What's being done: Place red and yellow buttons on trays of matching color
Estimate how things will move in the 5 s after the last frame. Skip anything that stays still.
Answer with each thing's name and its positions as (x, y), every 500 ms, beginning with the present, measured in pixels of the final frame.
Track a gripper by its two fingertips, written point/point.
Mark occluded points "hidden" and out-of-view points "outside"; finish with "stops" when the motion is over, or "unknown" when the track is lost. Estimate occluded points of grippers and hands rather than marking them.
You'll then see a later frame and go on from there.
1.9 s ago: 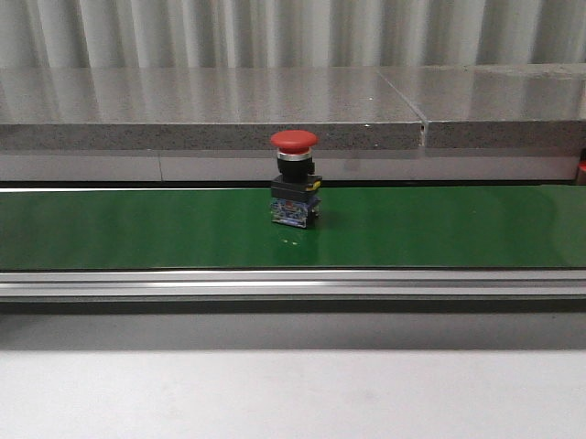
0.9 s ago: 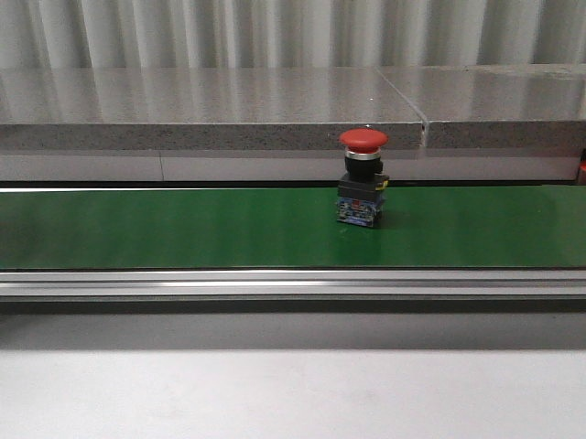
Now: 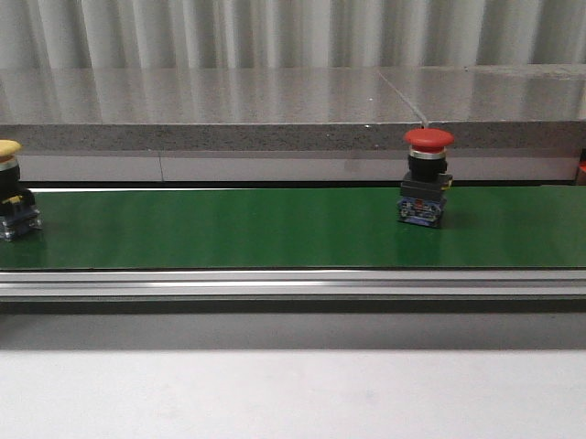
red mushroom push button: (426, 178) (462, 178) (497, 177) (532, 177) (567, 176) (582, 167) (584, 152) hidden hidden hidden hidden
yellow mushroom push button: (8, 190) (40, 190) (74, 190) (109, 189) (144, 189) (180, 188) (215, 188) (250, 188) (284, 188) (320, 188) (355, 187)
black robot gripper: outside outside outside outside (573, 176)/(584, 168) (572, 169)/(584, 163) (570, 159)/(584, 154) outside outside outside outside

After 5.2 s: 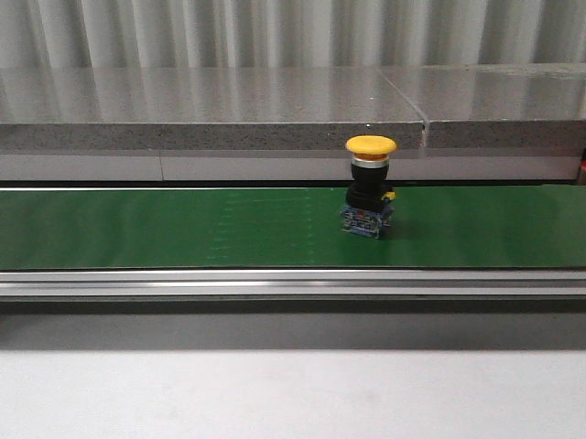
yellow mushroom push button: (369, 187) (402, 187) (438, 186) (474, 186) (511, 186) (544, 185) (579, 185) hidden hidden hidden hidden

